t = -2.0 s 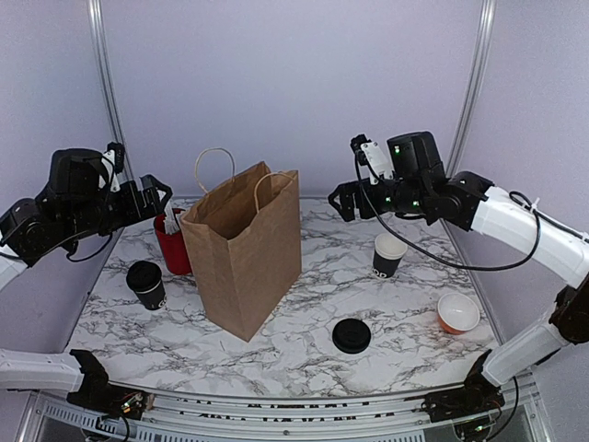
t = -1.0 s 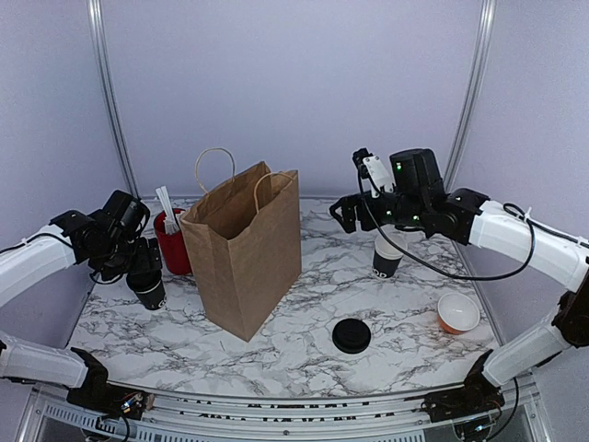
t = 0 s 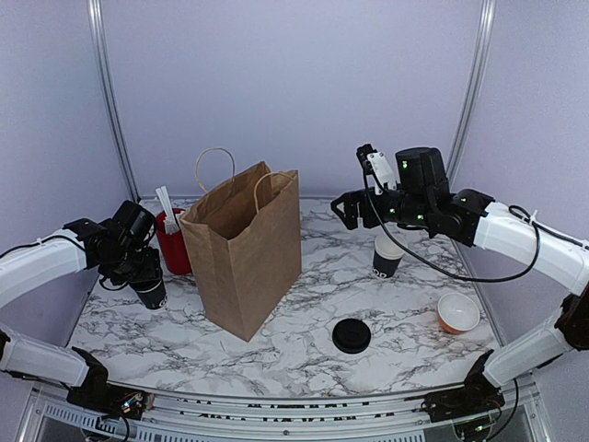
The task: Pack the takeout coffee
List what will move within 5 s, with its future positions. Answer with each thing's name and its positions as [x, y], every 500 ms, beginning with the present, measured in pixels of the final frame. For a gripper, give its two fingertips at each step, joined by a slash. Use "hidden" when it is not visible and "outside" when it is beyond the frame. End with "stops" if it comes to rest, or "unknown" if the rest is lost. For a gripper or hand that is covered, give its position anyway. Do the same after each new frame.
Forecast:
black lidded coffee cup: [147, 284] [161, 301] [190, 340] [242, 356] [309, 355] [319, 344] stops
robot's left gripper: [130, 274]/[156, 270] [138, 282]/[165, 279] [165, 324]/[193, 328] [221, 337]/[253, 350] [298, 337]/[329, 355] [309, 326]/[338, 343] [305, 321]/[343, 346] [311, 267]/[355, 296] [226, 172]/[270, 181] [144, 151]/[181, 140] [143, 160]/[178, 148]
robot's right gripper: [333, 205]/[366, 196] [331, 207]/[364, 198] [330, 208]/[362, 199] [348, 225]/[380, 217] [369, 226]/[401, 218] [370, 234]/[402, 226] [370, 242]/[400, 233] [363, 250]/[393, 242] [319, 279]/[353, 266] [298, 338]/[337, 319] [305, 345]/[343, 326]

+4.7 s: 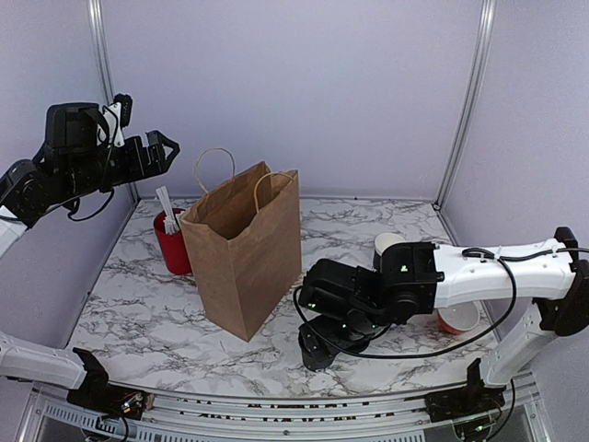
black lidded coffee cup: [319, 343] [319, 343] [319, 343] [319, 343] [318, 336] [323, 306] [335, 265] [347, 207] [350, 160] [333, 145] [310, 170]
brown paper bag: [245, 250] [245, 250] [245, 250] [245, 250] [245, 250] [245, 250] [245, 250] [246, 250] [264, 248] [285, 253] [291, 258]
robot's left gripper: [142, 159]/[178, 148] [142, 159]/[177, 146] [145, 159]/[180, 146] [147, 159]/[181, 147] [156, 162]/[190, 150] [175, 151]/[201, 145] [199, 161]/[212, 159] [221, 167]/[221, 167] [254, 156]/[254, 156] [274, 151]/[274, 151] [278, 175]/[278, 175]
robot's right gripper: [306, 346]/[344, 327] [304, 339]/[340, 322] [305, 339]/[337, 325] [303, 343]/[333, 327] [304, 341]/[333, 325] [312, 295]/[341, 285] [331, 256]/[359, 249] [347, 192]/[375, 187] [353, 143]/[382, 140] [340, 125]/[368, 124] [317, 152]/[343, 149]

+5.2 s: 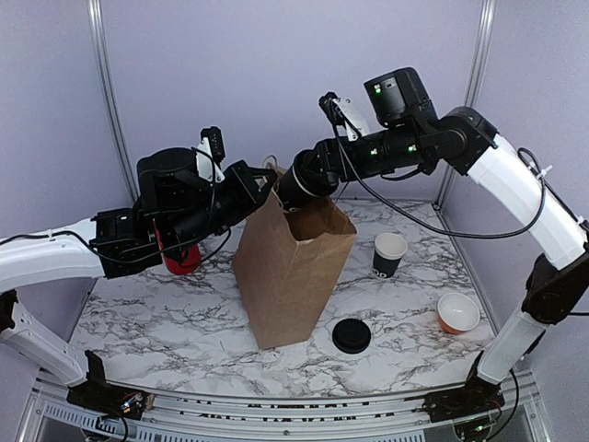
black lidded coffee cup: [302, 183] [282, 214] [277, 226] [278, 235] hidden hidden hidden hidden hidden hidden hidden
brown paper bag: [290, 260] [286, 262] [284, 263] [284, 263] [281, 263] [280, 266] [284, 271] [289, 276] [292, 279] stops
robot's left gripper: [274, 175]/[274, 175] [253, 188]/[255, 187] [219, 202]/[232, 194] [201, 226]/[214, 221] [198, 244]/[213, 239] [190, 239]/[204, 233] [187, 231]/[201, 224] [184, 218]/[198, 211] [187, 219]/[202, 213] stops
robot's right gripper: [303, 170]/[329, 166] [274, 209]/[299, 201] [267, 221]/[293, 212] [265, 236]/[290, 226] [265, 259]/[289, 247] [271, 295]/[294, 279] [284, 300]/[306, 283] [277, 288]/[301, 273] [282, 296]/[306, 282] [284, 288]/[308, 273] [292, 304]/[316, 288]

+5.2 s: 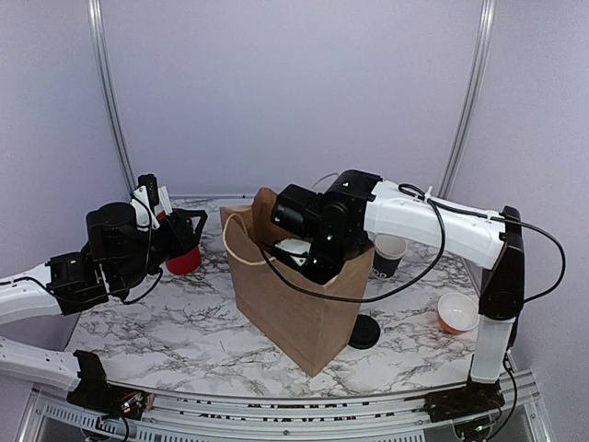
brown paper bag: [294, 278] [294, 278] [294, 278] [295, 278] [297, 277] [297, 277] [300, 276] [305, 274] stops
robot's left gripper: [190, 221]/[204, 214] [191, 221]/[205, 214] [191, 221]/[204, 214] [191, 221]/[204, 214] [191, 221]/[205, 215] [192, 221]/[206, 215] [192, 221]/[206, 215] [192, 222]/[206, 215] [202, 221]/[216, 215] [212, 216]/[225, 211] [210, 209]/[224, 204]
robot's right gripper: [295, 310]/[318, 294] [294, 320]/[316, 304] [293, 320]/[316, 305] [289, 320]/[316, 302] [284, 316]/[318, 294] [281, 306]/[316, 284] [278, 293]/[315, 271] [276, 287]/[313, 266] [271, 277]/[308, 257] [273, 265]/[309, 245] [276, 246]/[313, 227]

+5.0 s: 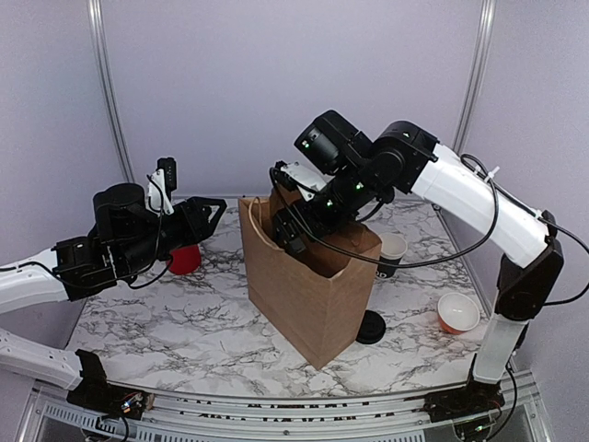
robot's left gripper: [210, 209]/[224, 204] [206, 206]/[221, 201] [191, 196]/[207, 189] [147, 181]/[163, 170] [148, 198]/[161, 187] [145, 204]/[158, 194] [147, 200]/[158, 191] [152, 199]/[163, 191] [158, 196]/[165, 190] [162, 191]/[166, 187] [163, 189]/[165, 188]
robot's right gripper: [276, 246]/[313, 227] [275, 220]/[313, 203] [266, 165]/[305, 152] [330, 114]/[366, 115] [373, 137]/[404, 142] [374, 138]/[405, 145] [377, 142]/[407, 149] stops

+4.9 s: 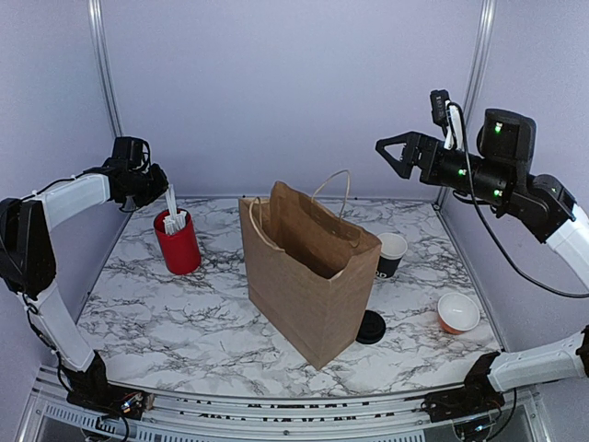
white wrapped straw: [175, 227] [174, 226] [169, 214] [161, 195] [156, 167] [173, 136] [217, 121] [247, 135] [261, 186] [276, 238] [286, 275]
robot's left gripper: [163, 189]/[165, 187] [161, 185]/[161, 185] [152, 171]/[152, 171] [141, 150]/[141, 150] [135, 121]/[135, 121] [152, 85]/[152, 85] [196, 69]/[196, 69] [227, 59]/[227, 59] [267, 102]/[267, 102] [271, 137]/[276, 134] [247, 138]/[277, 125]
robot's right gripper: [378, 144]/[407, 152] [376, 147]/[405, 155] [371, 151]/[400, 157] [365, 154]/[396, 160] stops

